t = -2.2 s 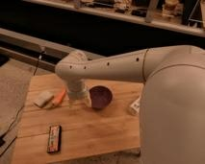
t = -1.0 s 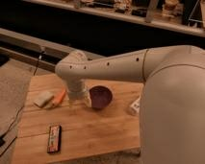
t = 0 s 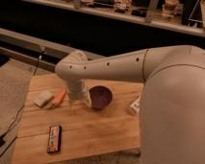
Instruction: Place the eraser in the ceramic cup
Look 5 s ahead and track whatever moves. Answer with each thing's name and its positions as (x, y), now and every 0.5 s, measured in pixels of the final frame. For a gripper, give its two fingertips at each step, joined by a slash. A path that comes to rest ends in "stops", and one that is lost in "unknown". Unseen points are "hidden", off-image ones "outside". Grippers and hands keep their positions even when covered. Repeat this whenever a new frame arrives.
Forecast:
black eraser with colorful label: (54, 139) (54, 139) (54, 139) (54, 139) (54, 139) (54, 139) (54, 139) (54, 139) (54, 139) (54, 131) (55, 110)
robot's right gripper: (71, 108)/(91, 106) (66, 111)/(87, 108) (60, 118)/(82, 113) (56, 129)/(77, 119) (40, 142)/(64, 133) (38, 140)/(61, 133) (43, 140)/(64, 132) (43, 142)/(64, 134) (48, 141)/(60, 137) (52, 135)/(54, 134) (56, 110)/(57, 109)

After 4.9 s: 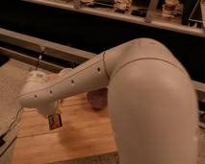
black eraser with colorful label: (54, 116) (61, 88) (62, 84) (61, 79) (61, 75) (63, 72) (65, 70) (65, 68) hidden hidden hidden
robot's right gripper: (55, 114)/(56, 114) (62, 87)/(63, 87) (60, 82)/(62, 81) (58, 78)/(59, 77) (56, 71)/(58, 71) (60, 71)/(61, 70) (63, 67)/(64, 66) (61, 63)/(62, 63) (61, 62)/(63, 62) (63, 63)/(64, 62) (63, 62)/(64, 62)

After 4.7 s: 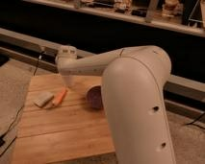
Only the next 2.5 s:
robot's right gripper: (63, 62)/(64, 62) (62, 62)/(66, 61) (56, 65)/(71, 59) (54, 67)/(73, 59) stops

